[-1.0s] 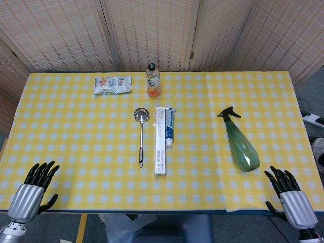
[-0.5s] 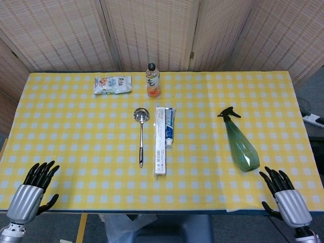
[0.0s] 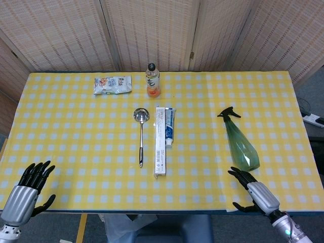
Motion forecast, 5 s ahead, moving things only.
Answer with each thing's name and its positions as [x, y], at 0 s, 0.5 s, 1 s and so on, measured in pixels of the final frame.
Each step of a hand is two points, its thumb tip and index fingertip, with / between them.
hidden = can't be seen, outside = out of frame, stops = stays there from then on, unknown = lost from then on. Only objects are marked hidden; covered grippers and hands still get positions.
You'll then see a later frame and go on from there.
green spray bottle: [240, 144] [248, 142] [260, 138] [267, 133] [268, 132] [268, 132] [268, 132] [268, 132] [268, 134] [267, 137] [264, 130]
left robot hand: [54, 195]/[54, 166] [52, 196]/[51, 167] [50, 195]/[49, 165] [47, 194]/[44, 165] [46, 194]/[44, 164] [45, 191]/[42, 162] [42, 190]/[39, 160] stops
right robot hand: [233, 203]/[228, 172] [231, 185]/[229, 157] [250, 179]/[250, 151] [265, 170]/[267, 143] [271, 156]/[275, 128] [270, 139]/[275, 112] [251, 135]/[256, 110] [242, 134]/[244, 114] [241, 135]/[242, 119] [240, 133]/[242, 122] [240, 124]/[242, 114]

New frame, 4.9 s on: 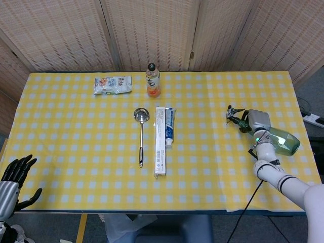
green spray bottle: [267, 135] [252, 110] [253, 118] [246, 123] [242, 125] [247, 127] [257, 129] [250, 127] [248, 127] [246, 127] [245, 127]
right robot hand: [240, 129]/[242, 119] [238, 106]/[242, 96] [250, 112]/[257, 103] [249, 115]/[254, 108] [244, 117]/[249, 110] [249, 122]/[257, 114] [260, 126]/[267, 116] [249, 125]/[256, 113] [249, 128]/[257, 114] [253, 134]/[262, 119] [260, 140]/[268, 127]

